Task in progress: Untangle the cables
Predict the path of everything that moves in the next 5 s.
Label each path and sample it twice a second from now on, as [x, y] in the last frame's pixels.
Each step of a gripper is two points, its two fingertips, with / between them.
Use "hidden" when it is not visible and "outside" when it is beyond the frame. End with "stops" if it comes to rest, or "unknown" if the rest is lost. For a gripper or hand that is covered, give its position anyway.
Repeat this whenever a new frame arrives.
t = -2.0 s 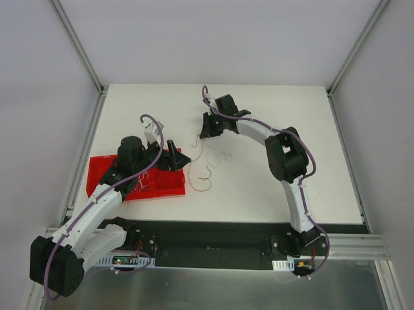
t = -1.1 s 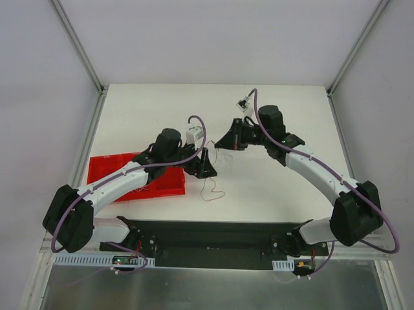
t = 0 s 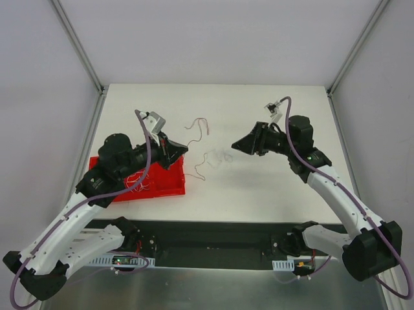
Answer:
thin red cable: [195, 150] [175, 131] [169, 155] [166, 169] stops
robot's left gripper: [188, 147]/[188, 147] [165, 134]/[165, 134] [164, 171]/[164, 171] [163, 180]/[163, 180] [162, 173]/[167, 172] [162, 161]/[180, 160] [206, 153]/[218, 153] [207, 157]/[217, 155] [211, 159]/[218, 159] [206, 154]/[214, 155] [208, 154]/[215, 155]
robot's right gripper: [232, 145]/[238, 144] [240, 155]/[247, 153] [232, 159]/[239, 158] [208, 158]/[215, 156] [208, 159]/[215, 158] [218, 159]/[226, 158] [247, 170]/[255, 169] [247, 175]/[256, 175] [235, 145]/[241, 148] [228, 143]/[232, 146] [227, 146]/[227, 146]

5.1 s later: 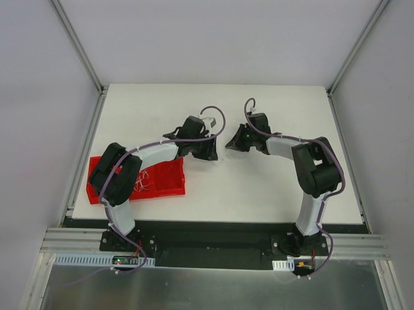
thin white cable: [221, 156] [229, 154] [234, 156] [234, 161] [232, 164] [233, 165] [233, 166] [230, 165] [233, 170] [239, 175] [245, 176]
robot's left gripper: [211, 156]/[217, 158] [211, 152]/[222, 156] [221, 152]/[225, 154] [227, 154]/[230, 157] [231, 155]/[232, 158] [231, 155]/[233, 157] [234, 159]/[234, 159] [225, 159]/[225, 160] [225, 166]/[225, 166] [226, 170]/[226, 170] [221, 172]/[227, 176]
robot's right gripper: [227, 146]/[227, 146] [232, 140]/[232, 140] [234, 140]/[234, 140] [232, 145]/[232, 145] [232, 149]/[232, 149] [232, 149]/[232, 149] [232, 150]/[232, 150] [255, 147]/[255, 147] [274, 154]/[274, 154] [290, 156]/[290, 156] [279, 152]/[279, 152]

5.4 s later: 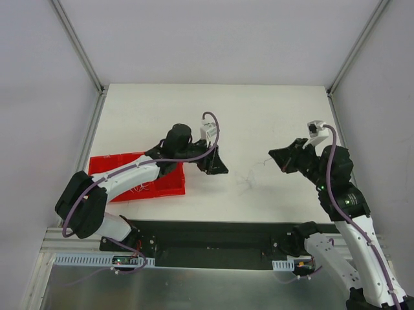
thin white cable: [249, 177] [246, 179] [244, 179] [237, 182] [231, 185] [230, 185] [231, 184] [230, 182] [214, 173] [181, 166] [147, 173]
robot's left gripper: [223, 165]/[228, 170] [223, 173]/[230, 176] [234, 172]/[240, 173] [220, 172]/[220, 173] [224, 171]/[225, 171] [224, 171]/[236, 178] [221, 173]/[234, 186] [229, 176]/[231, 179] [221, 168]/[222, 168] [151, 156]/[152, 156] [141, 180]/[142, 180]
robot's right gripper: [270, 151]/[270, 151] [265, 159]/[265, 159] [266, 158]/[266, 158] [296, 157]/[296, 157] [255, 172]/[255, 172] [244, 175]/[244, 175] [245, 174]/[245, 174] [246, 172]/[248, 173] [256, 157]/[270, 159] [256, 161]/[270, 163] [256, 161]/[270, 163]

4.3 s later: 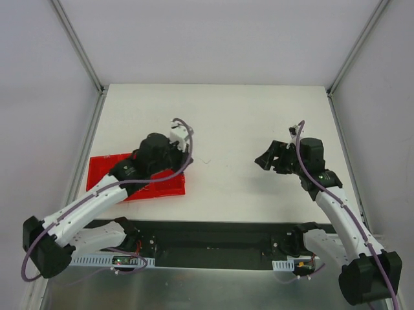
thin white cable: [197, 163] [163, 169] [138, 175] stops
robot's left gripper: [192, 158]/[192, 158] [146, 176]/[146, 175] [140, 177]/[140, 177] [135, 173]/[144, 166] [136, 150]/[155, 143] [153, 131]/[169, 147] [154, 131]/[170, 148] stops
robot's right gripper: [256, 160]/[271, 162] [256, 161]/[270, 163] [256, 161]/[270, 163] [257, 161]/[271, 164] [264, 161]/[281, 163] [280, 161]/[301, 160] stops

